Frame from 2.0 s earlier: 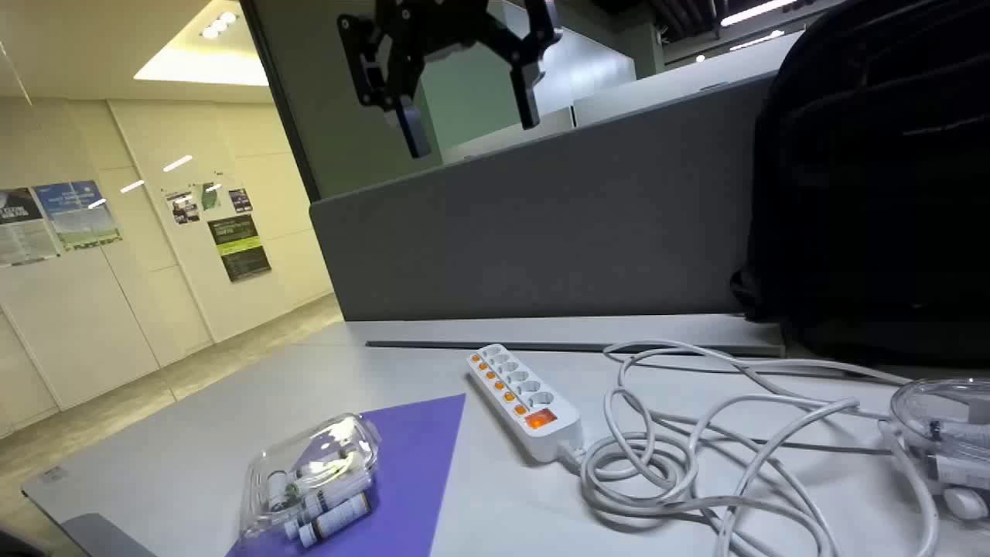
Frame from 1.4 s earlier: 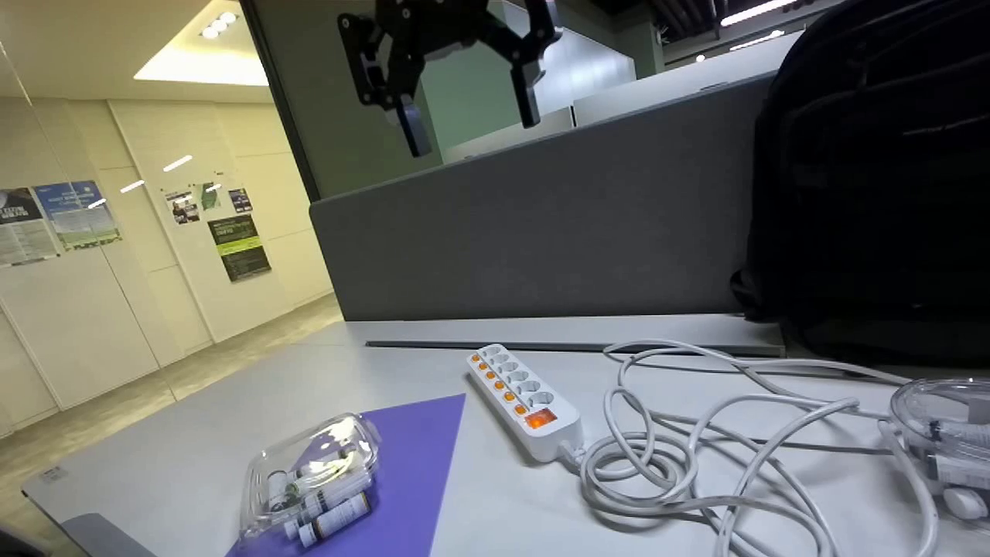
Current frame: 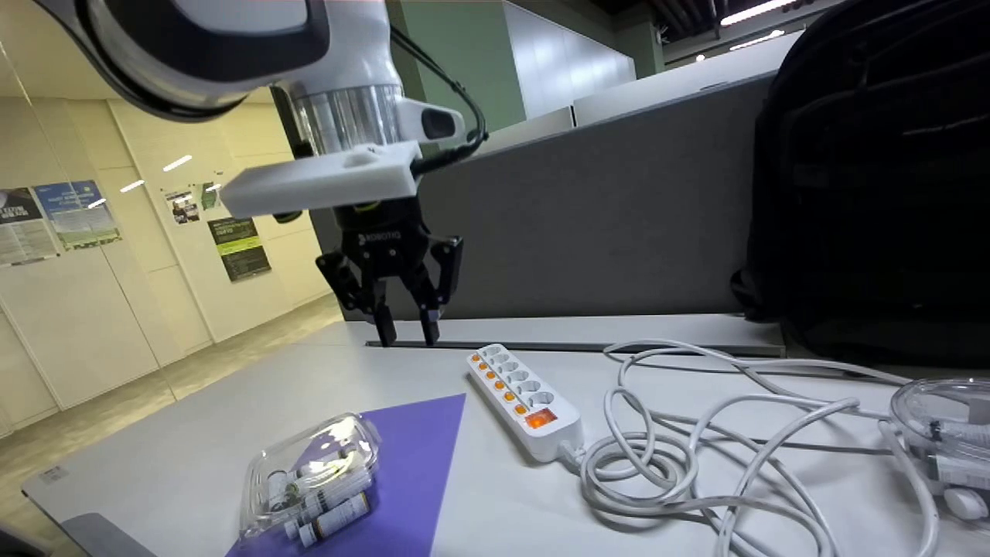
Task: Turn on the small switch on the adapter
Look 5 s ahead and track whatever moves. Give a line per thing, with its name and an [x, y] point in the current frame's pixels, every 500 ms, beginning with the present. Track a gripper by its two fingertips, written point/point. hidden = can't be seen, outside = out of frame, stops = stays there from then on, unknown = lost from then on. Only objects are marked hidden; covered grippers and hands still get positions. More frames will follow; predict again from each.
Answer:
gripper: [435, 337]/[392, 340] [433, 364]/[432, 364] [442, 360]/[442, 360] [485, 365]/[484, 366] [504, 383]/[504, 383] [497, 382]/[497, 382] [513, 379]/[513, 379] [513, 389]/[513, 389] stops

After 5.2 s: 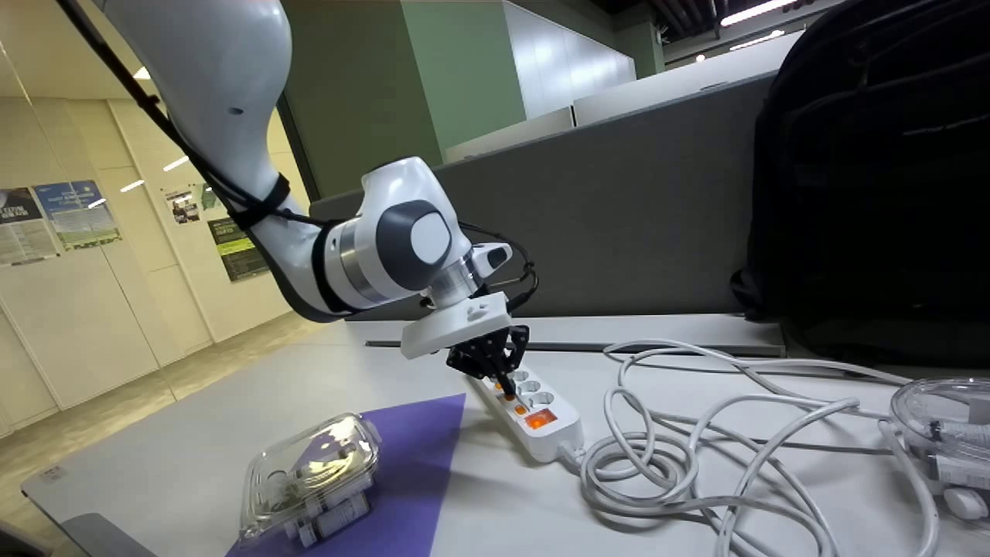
gripper: [511, 389]/[511, 389] [502, 392]/[502, 392] [495, 394]/[495, 394] [467, 397]/[467, 397] [475, 377]/[474, 377] [491, 377]/[491, 377] [480, 378]/[479, 378] [481, 379]/[480, 379] [483, 385]/[483, 386] [484, 386]/[483, 386] [492, 388]/[492, 388]

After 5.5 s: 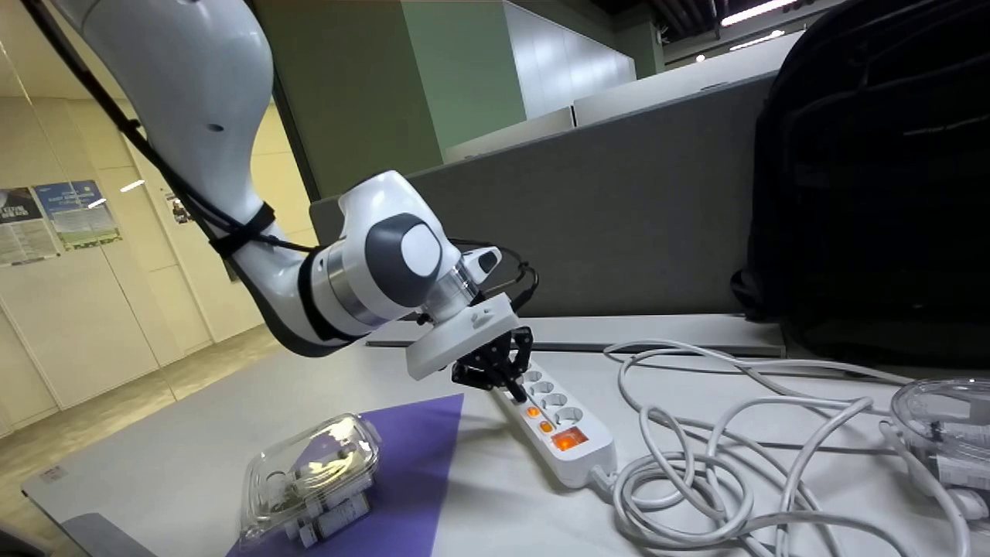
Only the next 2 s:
white power strip with orange switches: [551, 422] [552, 425] [553, 427] [550, 431] [537, 440]
gripper: [521, 394]/[520, 395] [526, 399]/[525, 399] [526, 399]/[526, 399] [512, 406]/[512, 406] [498, 418]/[497, 418]

